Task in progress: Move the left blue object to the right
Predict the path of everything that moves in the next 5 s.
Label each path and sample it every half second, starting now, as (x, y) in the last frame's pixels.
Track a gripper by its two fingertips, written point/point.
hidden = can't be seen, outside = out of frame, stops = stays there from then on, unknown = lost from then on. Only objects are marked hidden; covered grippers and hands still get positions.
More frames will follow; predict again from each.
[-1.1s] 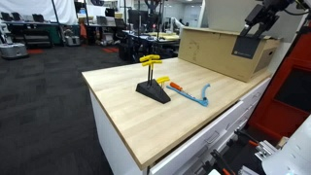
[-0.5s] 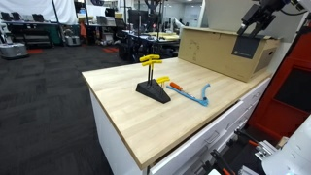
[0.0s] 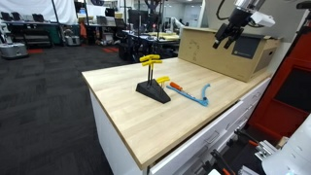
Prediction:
long blue plastic utensil: (188, 96) (188, 96) (188, 96) (188, 96) (188, 96) (188, 96) (188, 96) (188, 96) (188, 96) (190, 92) (195, 83)
black robot gripper: (215, 47)/(226, 48) (200, 65)/(210, 61) (194, 78)/(203, 71) (189, 89)/(196, 82) (186, 95)/(192, 89) (184, 97)/(190, 92) (182, 99)/(188, 94) (182, 98)/(188, 94) (184, 97)/(187, 94) (186, 93)/(188, 91) (192, 83)/(193, 82)

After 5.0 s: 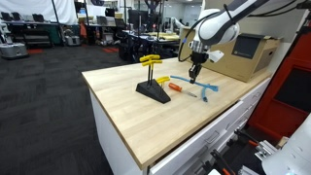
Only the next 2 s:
long blue plastic utensil: (195, 83) (199, 82) (202, 81) (205, 83) (207, 89)
black robot gripper: (192, 83)/(193, 82) (195, 82)/(197, 81) (198, 81)/(200, 79) (201, 82)/(203, 80) (202, 87)/(206, 86)

